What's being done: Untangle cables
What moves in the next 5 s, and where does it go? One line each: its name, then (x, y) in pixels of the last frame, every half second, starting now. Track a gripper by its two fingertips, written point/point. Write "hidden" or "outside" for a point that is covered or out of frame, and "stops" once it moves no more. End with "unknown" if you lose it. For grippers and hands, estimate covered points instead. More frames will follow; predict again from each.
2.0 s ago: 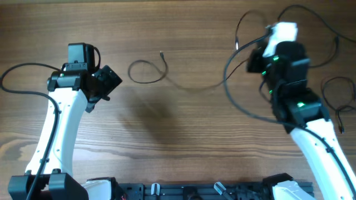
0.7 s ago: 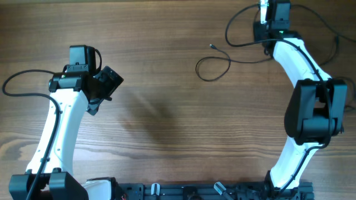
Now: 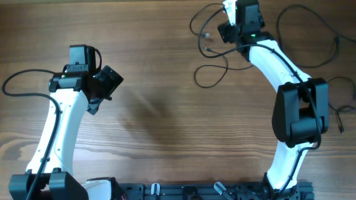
thin black USB cable: (221, 48) (223, 48) (223, 46) (220, 40) (218, 35) (219, 35) (215, 38) (216, 42) stops
robot's left gripper: (98, 103)/(117, 81) (98, 101)/(116, 80) (98, 101)/(116, 79) (98, 101)/(116, 79) (98, 100)/(116, 79) (98, 100)/(116, 79) (98, 100)/(116, 78) (100, 98)/(118, 77) (129, 87)/(154, 75) (105, 102)/(132, 90) (69, 131)/(94, 119)
robot's right gripper: (226, 28)/(251, 17) (216, 52)/(227, 47) (218, 56)/(224, 53) (224, 48)/(224, 48) (248, 3)/(248, 3) outside (249, 9)/(250, 9) (241, 23)/(267, 26) (272, 46)/(308, 49) (268, 87)/(301, 90) (269, 86)/(300, 92)

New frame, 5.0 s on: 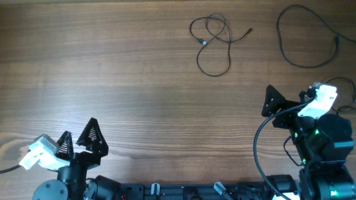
robot's left gripper: (69, 131)/(94, 119) (60, 150)/(84, 130) (56, 163)/(79, 141) (52, 164)/(73, 142) (64, 122)/(83, 109) (89, 107)/(113, 101) (98, 108)/(123, 105) stops
robot's right gripper: (269, 86)/(300, 92) (270, 86)/(299, 93) (270, 86)/(299, 94) (269, 86)/(299, 94) (270, 86)/(299, 93) (270, 86)/(299, 93) (270, 84)/(300, 92) (269, 87)/(299, 94) (273, 96)/(303, 107) (273, 86)/(304, 91) (262, 100)/(289, 102)

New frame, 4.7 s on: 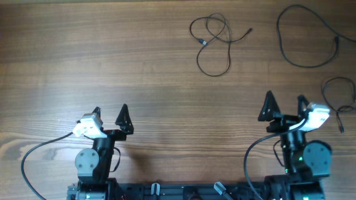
robot's right gripper: (268, 92)/(298, 96) (259, 101)/(286, 103) (258, 101)/(285, 101) (256, 102)/(285, 101) (261, 101)/(292, 101) stops

